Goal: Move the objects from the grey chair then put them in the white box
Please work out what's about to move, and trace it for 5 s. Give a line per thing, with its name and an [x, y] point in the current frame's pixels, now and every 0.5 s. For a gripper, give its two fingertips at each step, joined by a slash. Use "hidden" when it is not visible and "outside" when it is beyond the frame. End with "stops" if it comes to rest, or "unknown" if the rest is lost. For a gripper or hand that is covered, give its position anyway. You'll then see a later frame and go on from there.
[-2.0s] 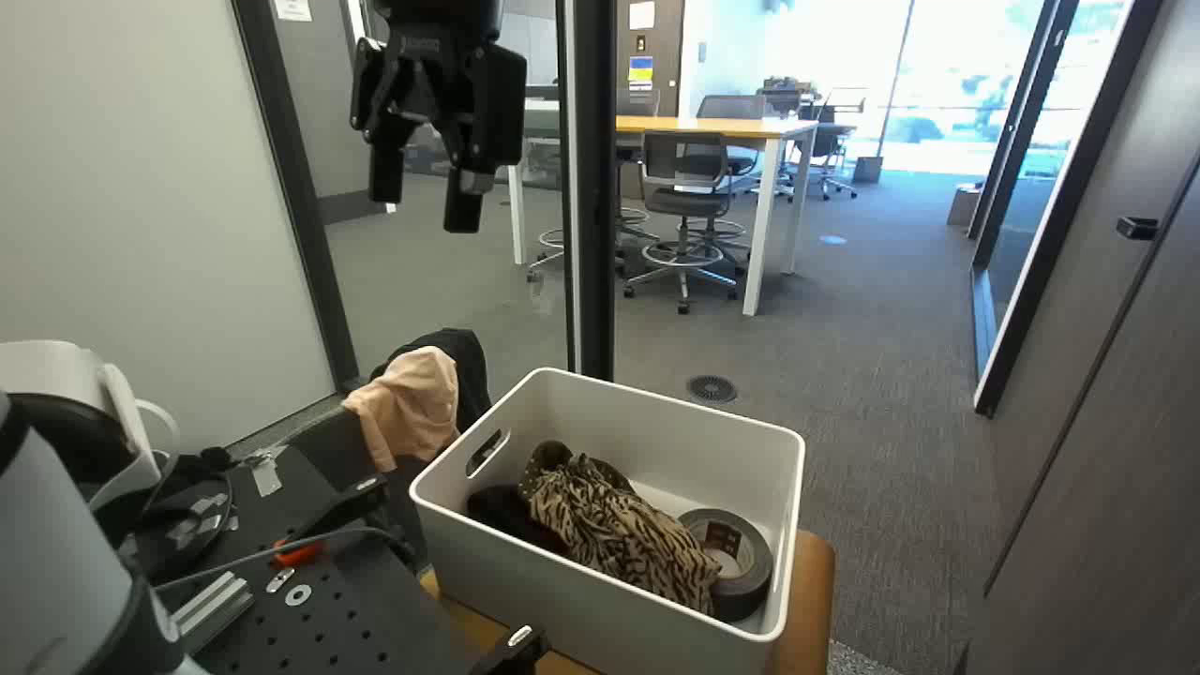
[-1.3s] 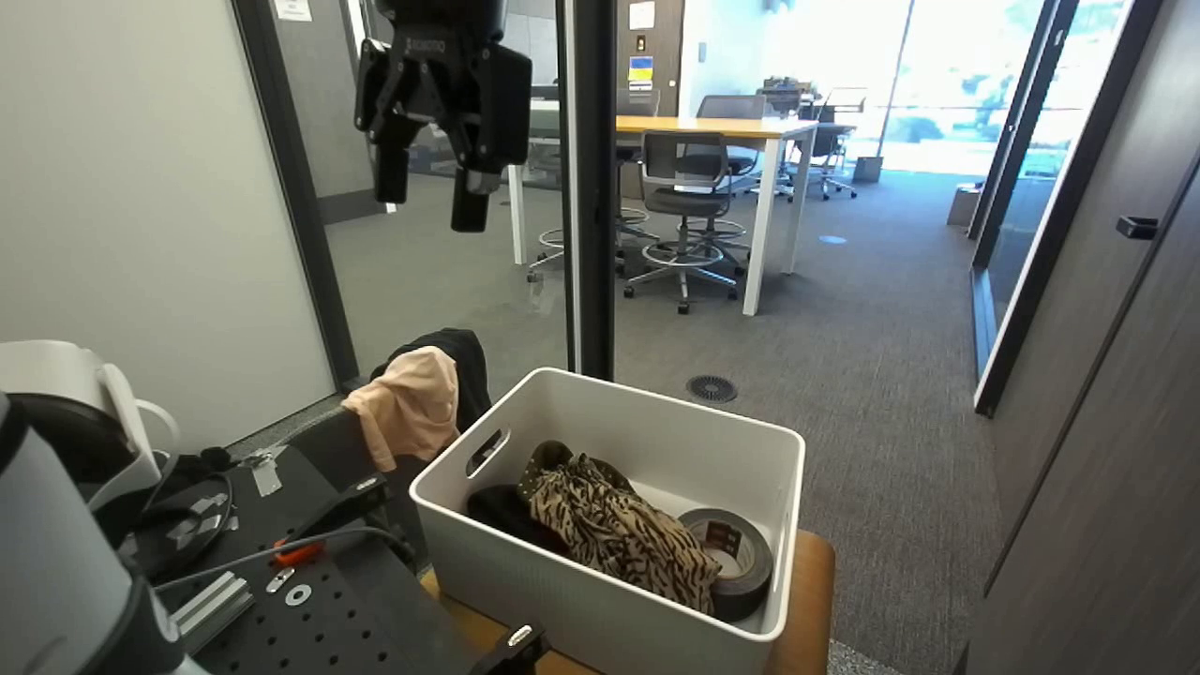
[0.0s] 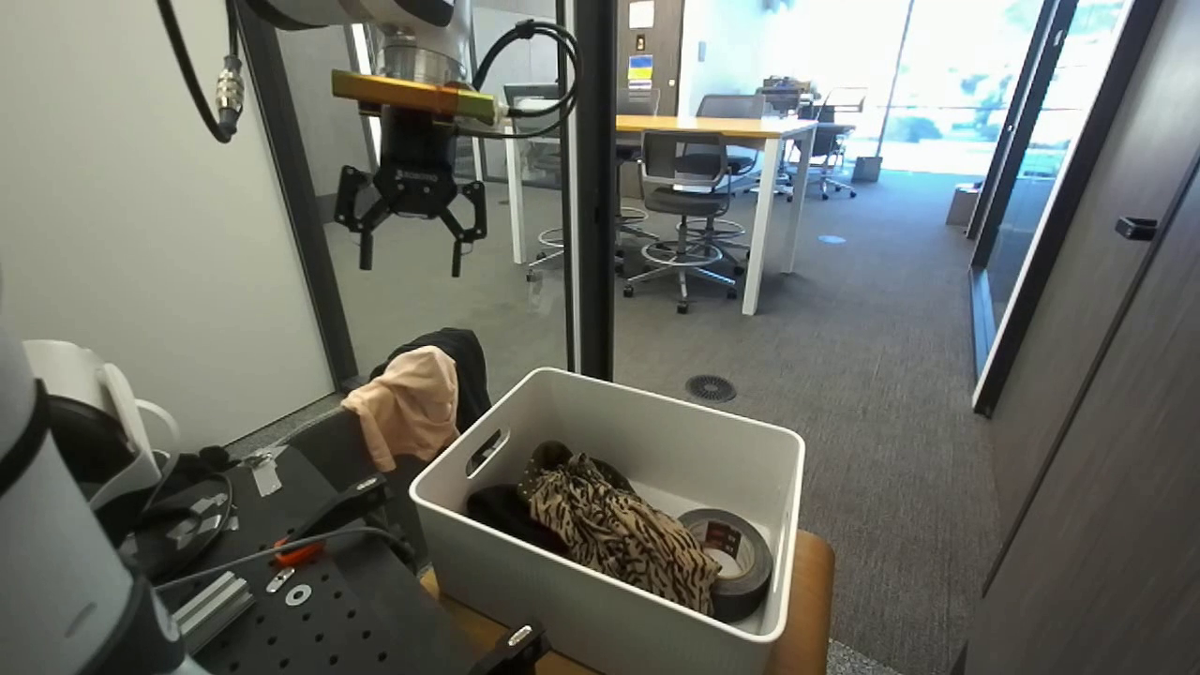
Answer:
gripper: [455, 276]/[372, 271] [410, 269]/[332, 273] [401, 276]/[341, 288] [392, 299]/[339, 308] [361, 313]/[308, 321] [354, 336]/[303, 352] [348, 340]/[301, 359] [394, 357]/[354, 379] [400, 363]/[361, 386] [407, 358]/[370, 382] [412, 358]/[374, 382]

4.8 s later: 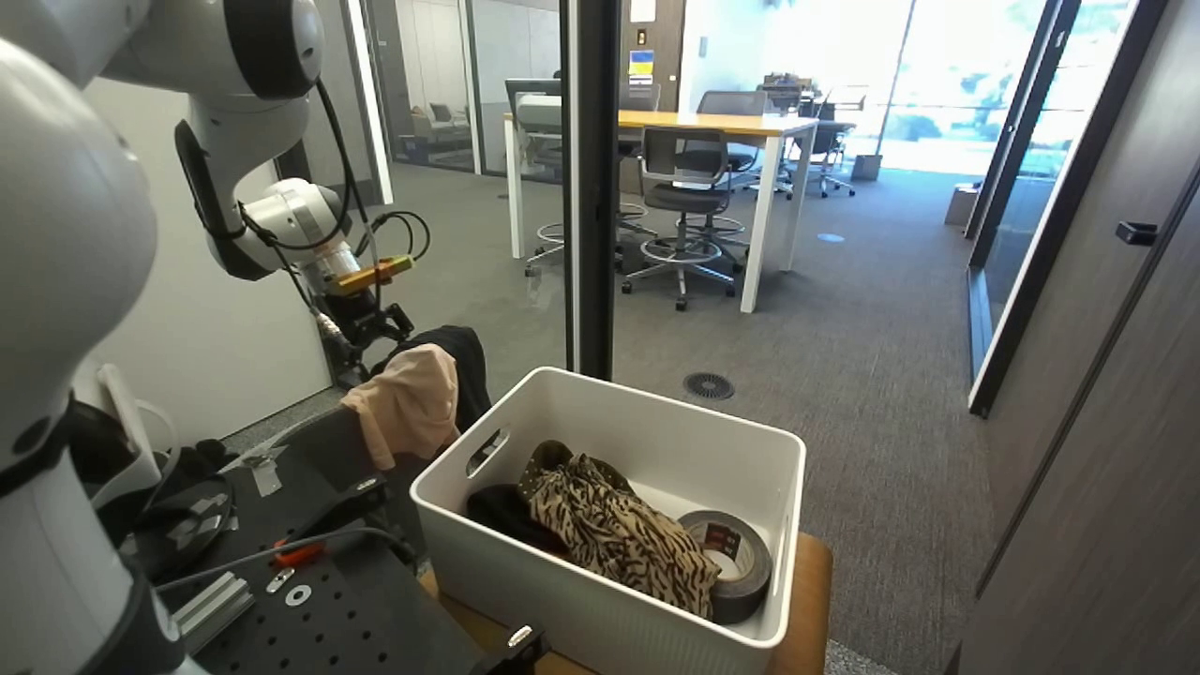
black garment: [439, 379] [439, 379] [439, 379] [439, 379] [442, 379] [463, 378] [482, 371] [531, 326] [579, 287] [625, 305] [694, 381]
gripper: [411, 358]/[373, 381] [413, 358]/[375, 382] [411, 364]/[384, 382] [404, 374]/[397, 378] [407, 376]/[401, 379] [445, 384]/[439, 386] [463, 346]/[457, 347] [519, 270]/[512, 270] [553, 224]/[545, 223] [604, 240]/[594, 239] [673, 315]/[662, 313]

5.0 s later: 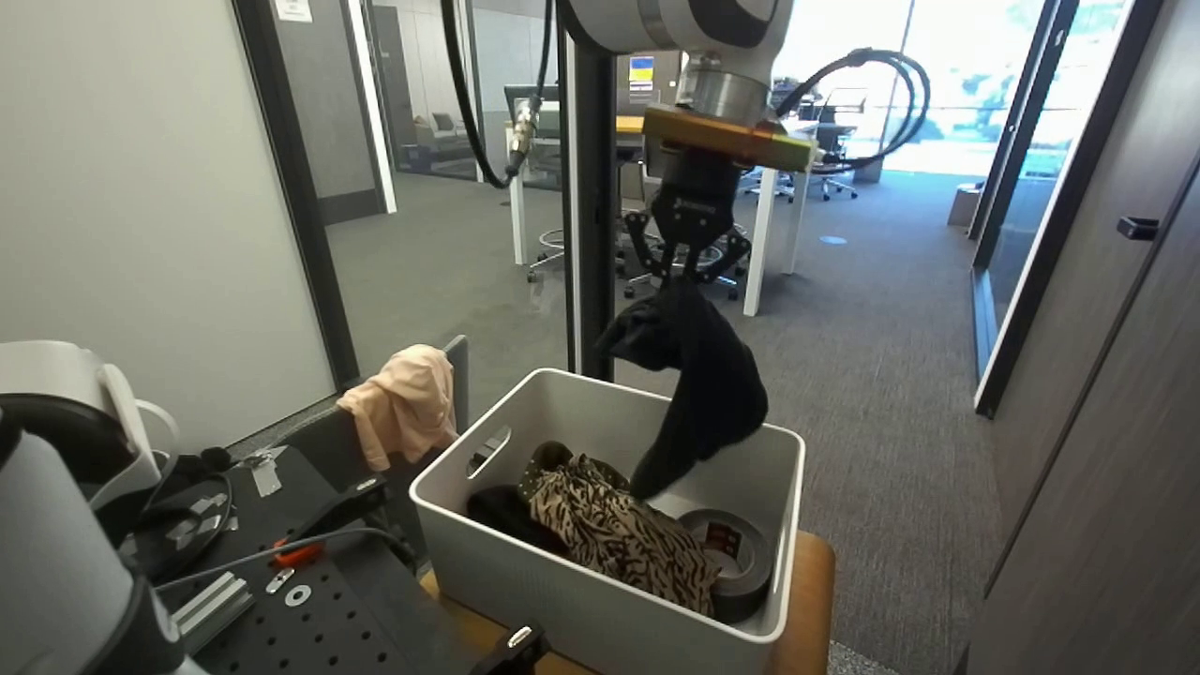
black garment: [694, 381] [697, 457] [699, 525] [694, 542] stops
gripper: [673, 315]/[662, 313] [700, 402]/[689, 397] [694, 457]/[684, 451] [717, 474]/[678, 447] [737, 456]/[668, 412] [689, 366]/[620, 340] [587, 302]/[521, 295] [504, 293]/[443, 295] [436, 294]/[381, 304] [393, 309]/[340, 320] [374, 328]/[321, 338]

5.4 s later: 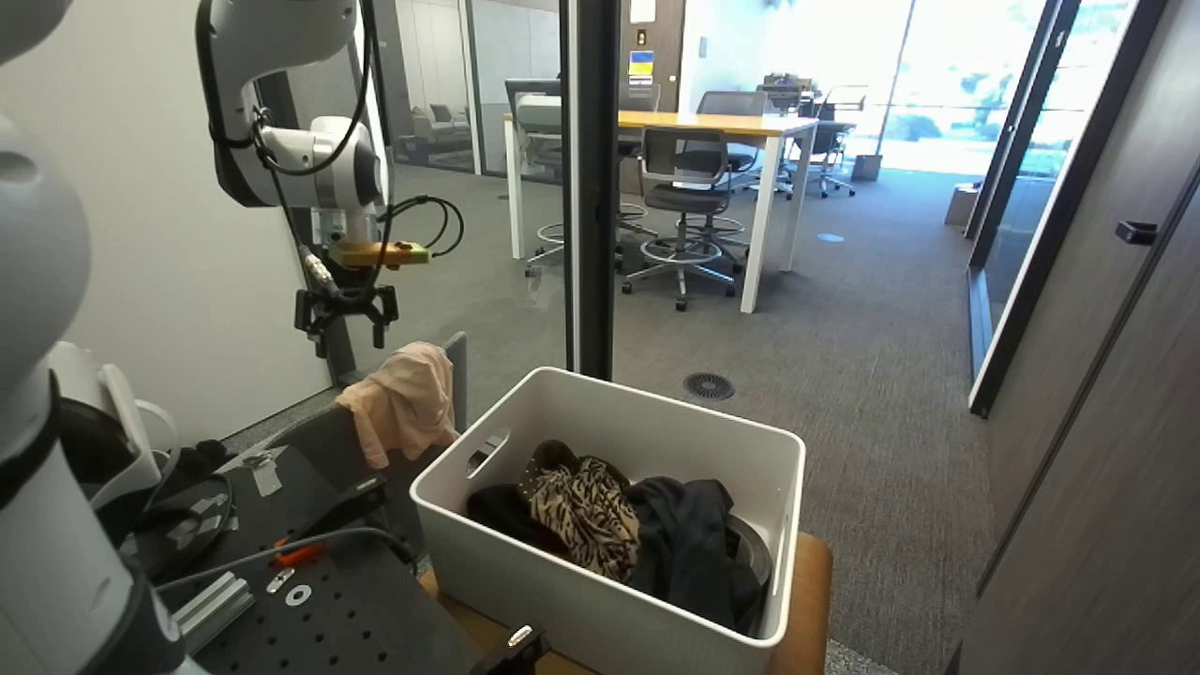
gripper: [378, 346]/[325, 356] [406, 374]/[357, 389] [417, 385]/[376, 409] [415, 383]/[377, 410] [412, 390]/[385, 410] [405, 398]/[398, 403] [404, 399]/[399, 403] [405, 401]/[399, 405] stops

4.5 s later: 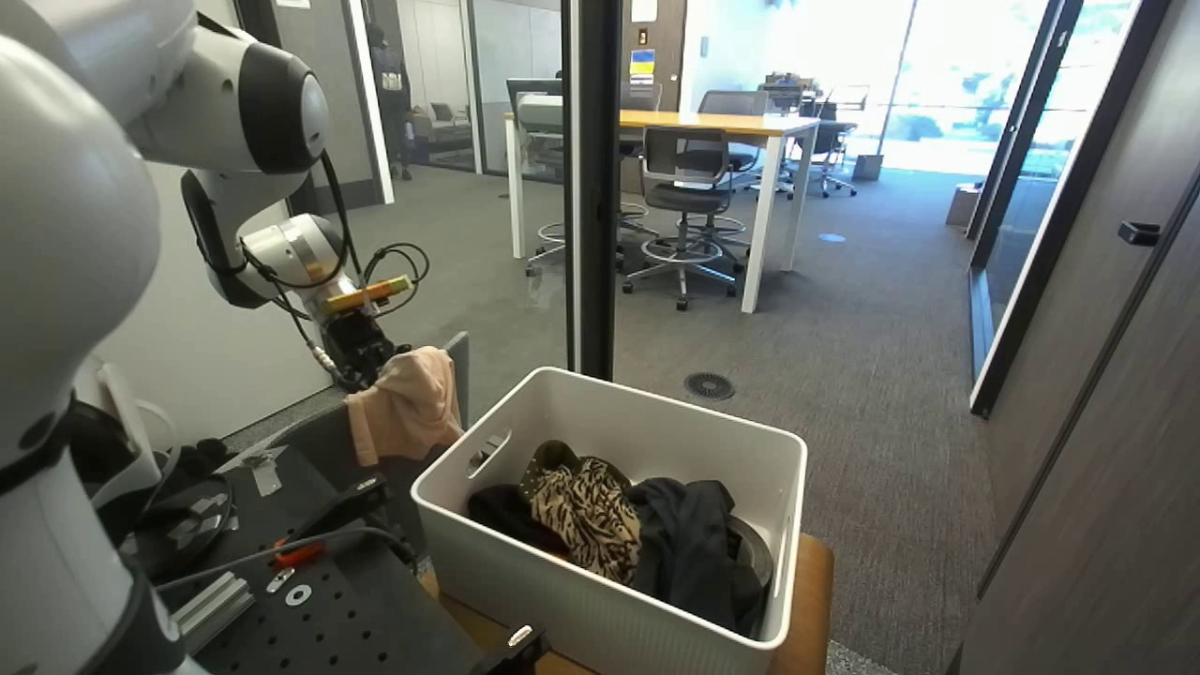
peach cloth: [407, 407] [407, 407] [407, 407] [407, 407] [407, 405] [422, 384] [460, 367] [510, 363] [602, 394] [725, 463] [687, 456]
gripper: [410, 402]/[404, 405] [413, 404]/[406, 406] [412, 403]/[404, 405] [412, 402]/[405, 404] [414, 395]/[406, 396] [428, 356]/[421, 357] [469, 326]/[460, 325] [515, 309]/[506, 308] [596, 323]/[585, 322] [763, 404]/[749, 399] [682, 370]/[672, 366]

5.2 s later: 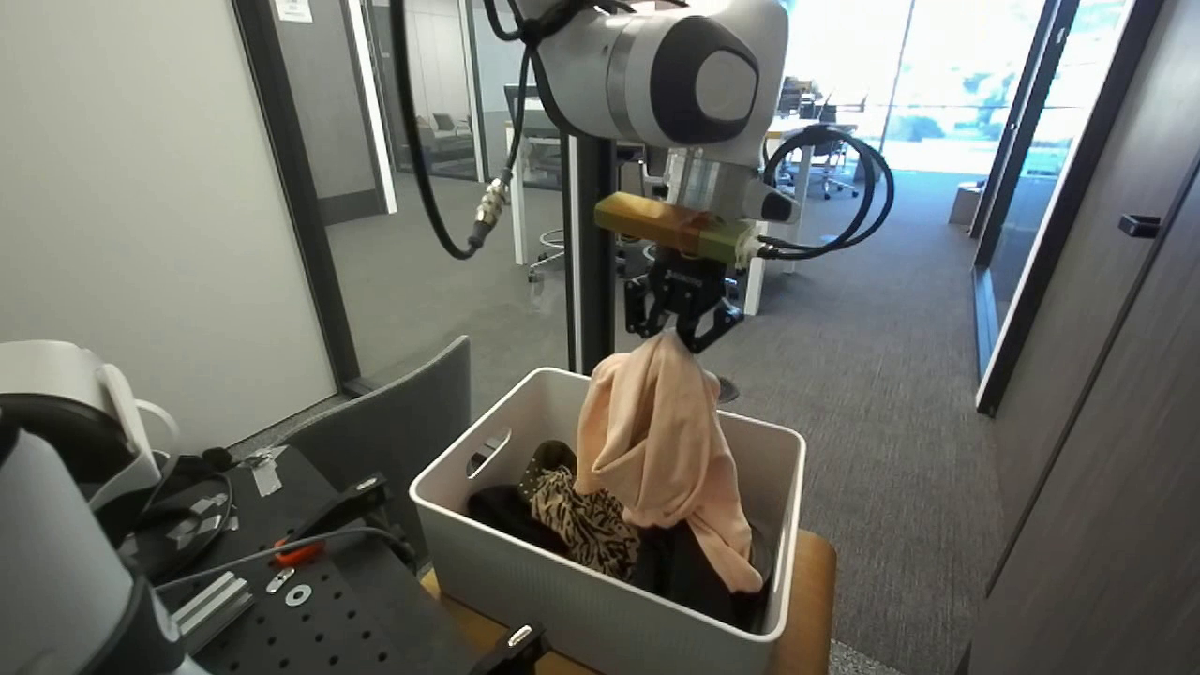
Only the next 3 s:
peach cloth: [662, 450] [658, 475] [655, 485] [647, 500] [641, 510] stops
gripper: [671, 380]/[661, 376] [660, 418]/[651, 414] [656, 433]/[647, 428] [668, 438]/[627, 416] [649, 399]/[579, 362] [601, 318]/[518, 291] [578, 243]/[486, 228]

